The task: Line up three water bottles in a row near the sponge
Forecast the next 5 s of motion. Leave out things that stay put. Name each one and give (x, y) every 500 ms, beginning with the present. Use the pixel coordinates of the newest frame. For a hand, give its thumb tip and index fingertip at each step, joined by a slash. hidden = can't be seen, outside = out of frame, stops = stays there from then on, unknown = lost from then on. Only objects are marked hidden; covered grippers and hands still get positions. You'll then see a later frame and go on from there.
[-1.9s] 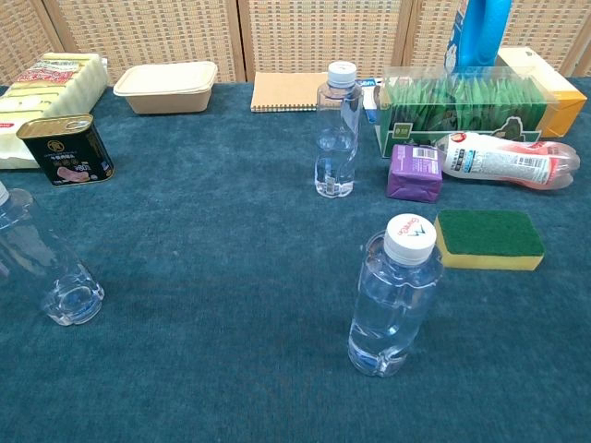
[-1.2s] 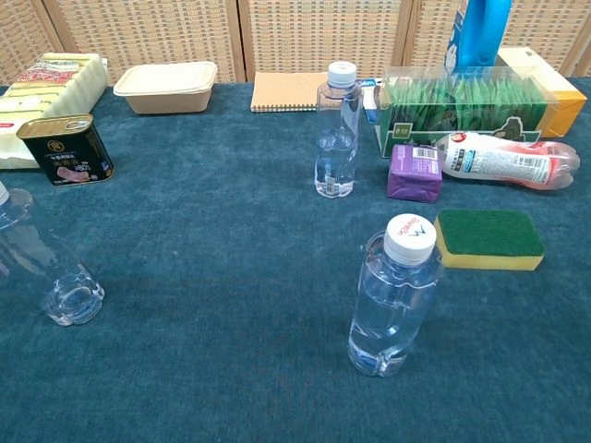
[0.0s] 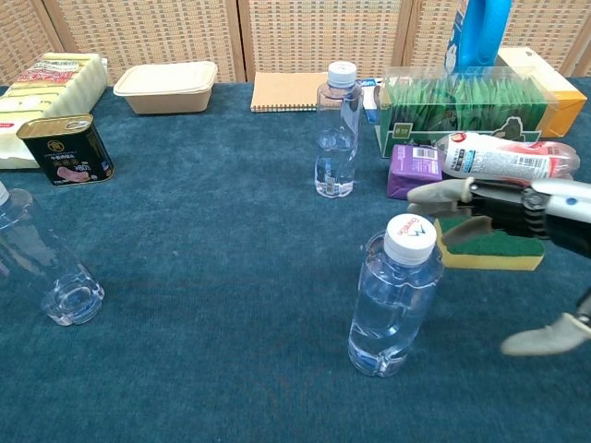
clear water bottle with white cap: (392, 299) (404, 313) (401, 272) (386, 209) (387, 190) (403, 199) stops
right robot hand: (503, 348)/(408, 196) (419, 353)/(365, 268) (408, 307)/(374, 231) (385, 231)/(363, 163) (384, 206)/(369, 142) (401, 202)/(374, 107) (511, 147)/(481, 45) (589, 106)/(561, 6) outside outside outside

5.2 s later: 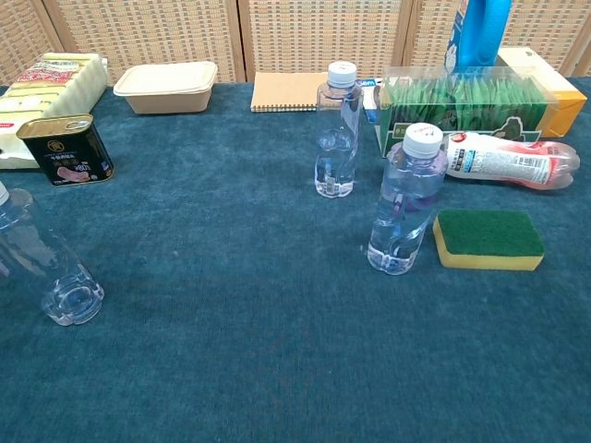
clear bottle with purple label: (37, 258) (50, 242) (61, 221) (158, 167) (272, 178) (295, 199) (294, 205) stops
left robot hand: outside (44, 266)/(87, 184) (57, 249)/(81, 172) (153, 196)/(177, 118) (271, 206)/(288, 129) (293, 226)/(312, 153) (288, 240)/(308, 154) (243, 197)/(258, 84) (243, 154)/(250, 41) (285, 138)/(287, 42) (323, 142)/(329, 59)

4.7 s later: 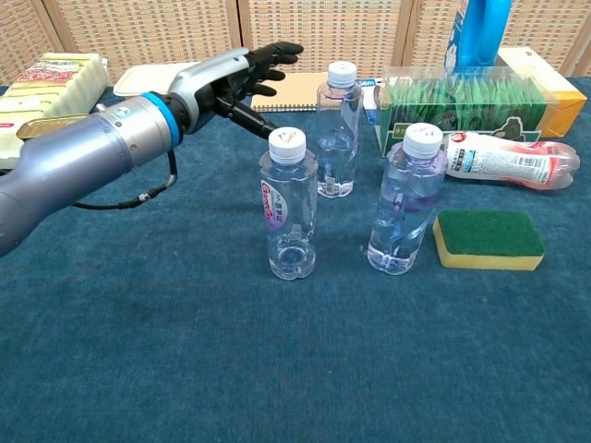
clear water bottle with white cap: (338, 132) (338, 132) (333, 124) (290, 95) (190, 120) (165, 174) (188, 199) (201, 211) stops
left robot hand: (295, 138)/(303, 49) (342, 145)/(347, 66) (336, 115)/(340, 66) (289, 81)/(293, 35) (179, 113)/(194, 55) (149, 166)/(166, 110) (170, 193)/(189, 138) (188, 207)/(209, 152) (193, 231)/(223, 160) (177, 227)/(201, 122) (86, 200)/(117, 70)

